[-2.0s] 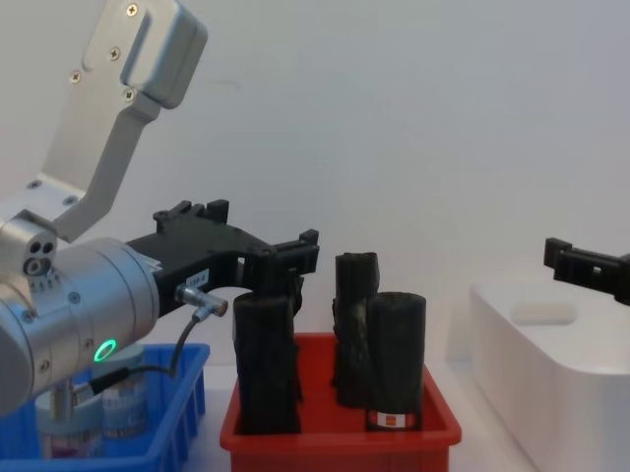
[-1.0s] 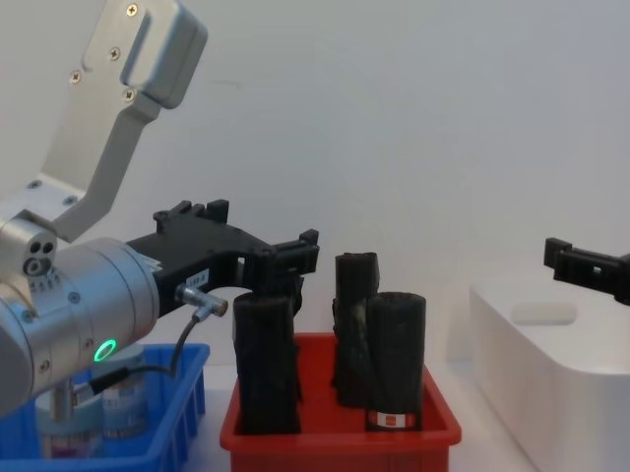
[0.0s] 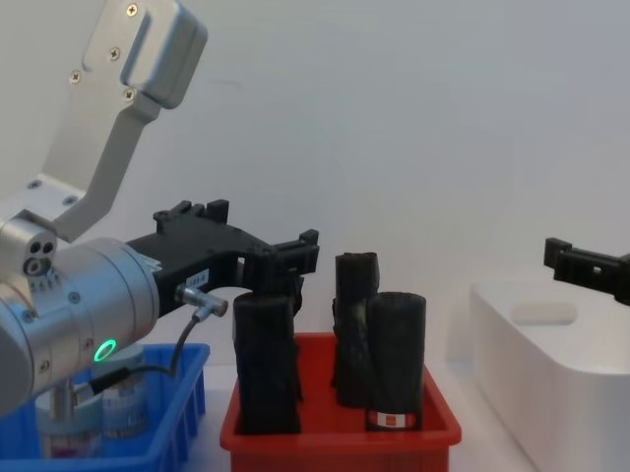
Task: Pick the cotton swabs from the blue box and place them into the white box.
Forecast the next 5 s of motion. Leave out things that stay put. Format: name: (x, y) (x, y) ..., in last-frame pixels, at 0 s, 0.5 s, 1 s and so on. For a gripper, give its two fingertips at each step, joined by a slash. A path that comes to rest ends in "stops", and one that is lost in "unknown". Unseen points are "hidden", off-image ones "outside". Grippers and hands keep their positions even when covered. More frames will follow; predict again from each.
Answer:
right gripper: (552, 251)/(628, 232) (552, 251)/(628, 232) (545, 262)/(623, 241) (531, 290)/(606, 263) (512, 318)/(579, 278) (460, 332)/(526, 286) (426, 356)/(495, 312) (394, 366)/(470, 329) (366, 367)/(445, 339) (340, 360)/(411, 335) (336, 351)/(386, 331)

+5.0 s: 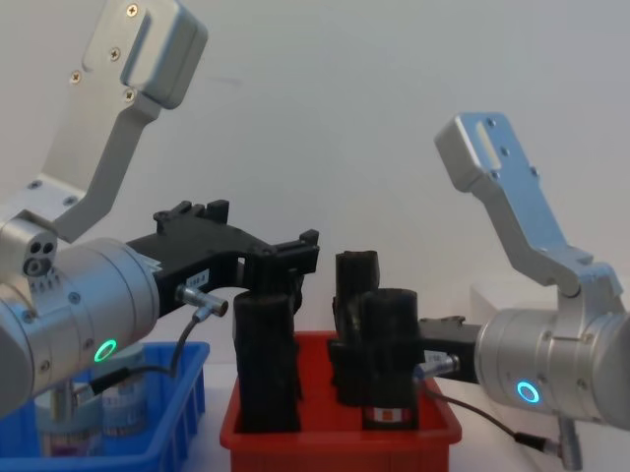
black garbage bag roll with red label: (390, 382) (391, 371) (436, 255) (481, 140) (545, 157) (573, 186) (583, 203) (565, 336) hidden hidden hidden
left gripper: (219, 209)/(310, 239) (219, 209)/(310, 239) (219, 209)/(310, 239) (219, 209)/(310, 239) (219, 209)/(310, 239) (219, 209)/(310, 239) (219, 209)/(310, 239) (206, 211)/(297, 240) (133, 228)/(227, 252) (42, 273)/(138, 286) (6, 313)/(99, 322)
right gripper: (336, 351)/(386, 331) (345, 325)/(390, 314) (400, 208)/(443, 200) (454, 91)/(496, 87) (521, 111)/(560, 108) (548, 144)/(586, 141) (551, 135)/(605, 136) (541, 132)/(624, 135) stops

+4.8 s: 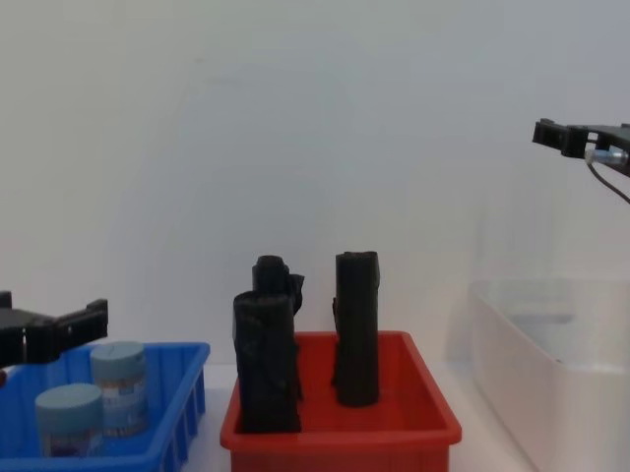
cotton swab jar with blue lid: (72, 436) (72, 436) (72, 436) (72, 436) (72, 436) (67, 434) (63, 434) (66, 422) (80, 359) (118, 262) (170, 196)
left gripper: (4, 300)/(99, 309) (10, 334)/(99, 343) (14, 366)/(98, 375) (18, 382)/(98, 391) (23, 392)/(102, 400) (28, 396)/(97, 402) (31, 397)/(93, 403) (33, 385)/(96, 391) (47, 319)/(108, 324) (80, 223)/(140, 223) (126, 157)/(188, 152)
right gripper: (540, 131)/(627, 135) (540, 131)/(627, 135) (540, 131)/(627, 135) (540, 131)/(627, 135) (540, 131)/(627, 135) (540, 131)/(627, 135) (540, 131)/(627, 135) (540, 131)/(627, 135) (535, 130)/(620, 134) (503, 132)/(583, 133) (452, 149)/(525, 143)

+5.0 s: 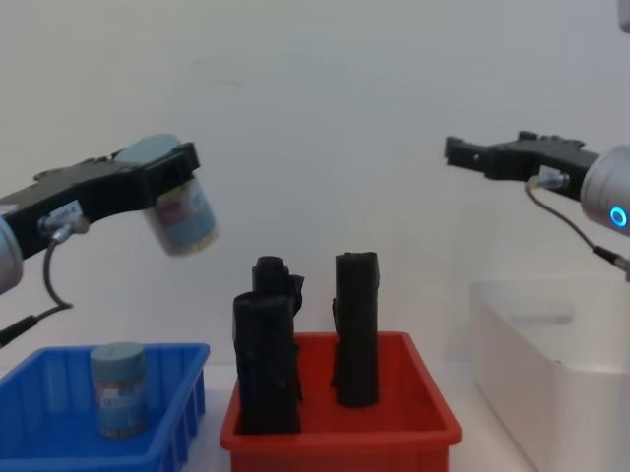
cotton swab jar with blue lid: (170, 196) (205, 182) (224, 171) (247, 160) (280, 154) (298, 156) (301, 167) (301, 176) (302, 181) stops
left gripper: (126, 157)/(188, 152) (160, 144)/(222, 137) (180, 132)/(243, 126) (206, 115)/(273, 118) (242, 107)/(311, 115) (260, 108)/(329, 117) (264, 119)/(332, 128) (265, 129)/(333, 138) (266, 134)/(333, 144) stops
right gripper: (452, 149)/(525, 143) (402, 180)/(466, 158) (362, 223)/(415, 179) (352, 230)/(400, 176) (338, 235)/(385, 177) (323, 258)/(368, 198) (308, 257)/(355, 198) (295, 250)/(344, 193) (285, 247)/(337, 191) (286, 238)/(333, 193) (286, 231)/(330, 195)

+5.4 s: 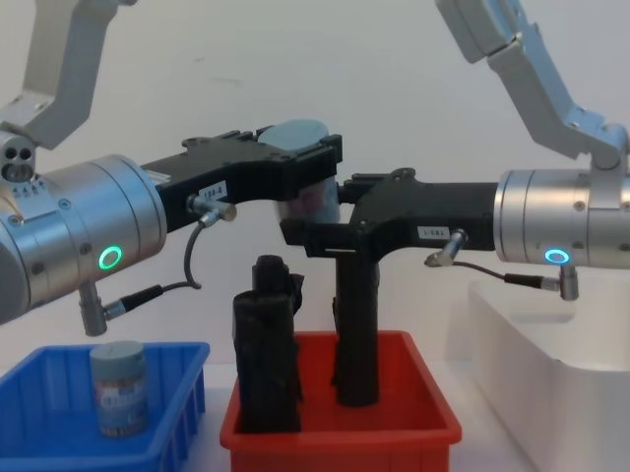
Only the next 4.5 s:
cotton swab jar with blue lid: (303, 183) (301, 183) (329, 174) (394, 159) (478, 161) (562, 182) (623, 214) (591, 290) (558, 365) (560, 386)
right gripper: (286, 231)/(330, 195) (285, 231)/(329, 195) (313, 219)/(356, 186) (376, 199)/(419, 173) (457, 197)/(497, 176) (540, 215)/(571, 194) (602, 228)/(628, 207) (572, 217)/(618, 195) (543, 206)/(608, 182) (524, 200)/(595, 174)

